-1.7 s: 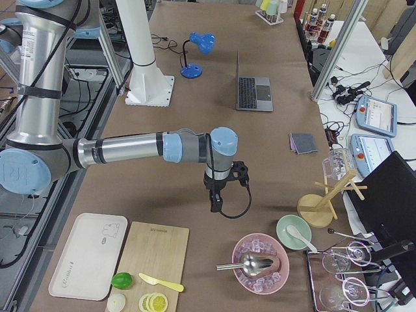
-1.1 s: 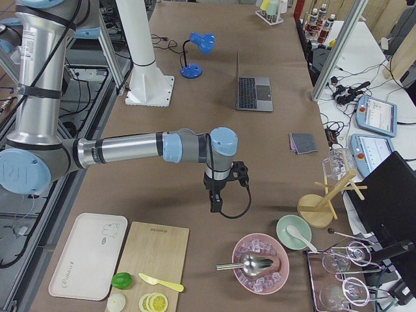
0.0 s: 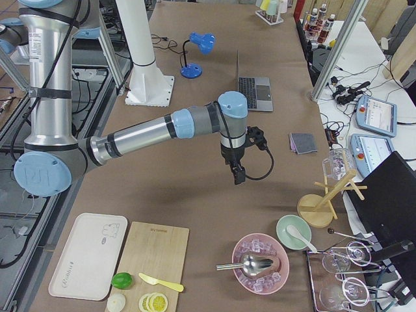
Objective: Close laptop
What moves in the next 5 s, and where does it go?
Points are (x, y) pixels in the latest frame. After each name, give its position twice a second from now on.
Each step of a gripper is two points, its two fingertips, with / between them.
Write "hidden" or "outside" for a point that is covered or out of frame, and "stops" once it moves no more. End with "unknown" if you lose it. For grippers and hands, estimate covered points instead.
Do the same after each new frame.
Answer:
robot's left gripper: outside outside outside outside (245, 7)/(240, 9) (241, 21)/(238, 22) (238, 27)/(237, 31) (234, 36)/(234, 41) (230, 45)/(230, 48) (230, 49)/(230, 49) (231, 51)/(231, 51)
robot's right gripper: (231, 162)/(241, 181) (235, 159)/(245, 177) (238, 149)/(248, 166) (235, 120)/(241, 136) (232, 97)/(234, 112) (228, 87)/(229, 101) (224, 80)/(224, 93) (219, 76)/(218, 87) (220, 76)/(219, 80) (222, 75)/(222, 75) (231, 75)/(231, 75)

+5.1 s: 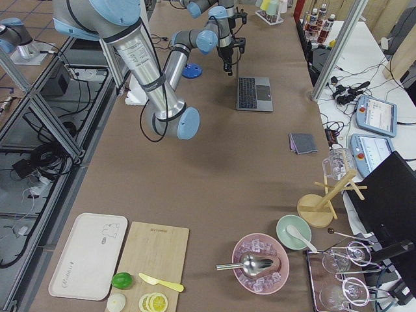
robot's left gripper: (232, 52)/(232, 52) (234, 55)/(234, 55) (243, 56)/(243, 56) (253, 58)/(253, 58) (258, 62)/(258, 62) (262, 66)/(262, 66) (268, 70)/(268, 70) (268, 74)/(268, 74) stops
robot's right gripper: (233, 76)/(233, 76) (240, 77)/(240, 77) (245, 77)/(245, 77) (254, 80)/(254, 80) (262, 84)/(262, 84) (266, 89)/(266, 89) (268, 93)/(268, 93) (269, 97)/(269, 97) (267, 100)/(267, 100) (267, 100)/(267, 100) (271, 92)/(271, 93)

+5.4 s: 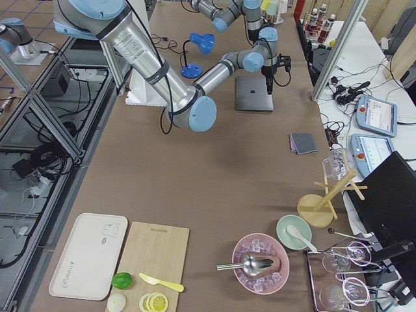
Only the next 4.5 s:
robot's left gripper: (258, 59)/(258, 62) (245, 18)/(242, 26) outside outside outside stops
robot's right gripper: (269, 87)/(269, 94) (254, 95)/(258, 108) (232, 136)/(238, 153) (209, 171)/(212, 191) (207, 174)/(210, 193) (207, 171)/(209, 191) stops

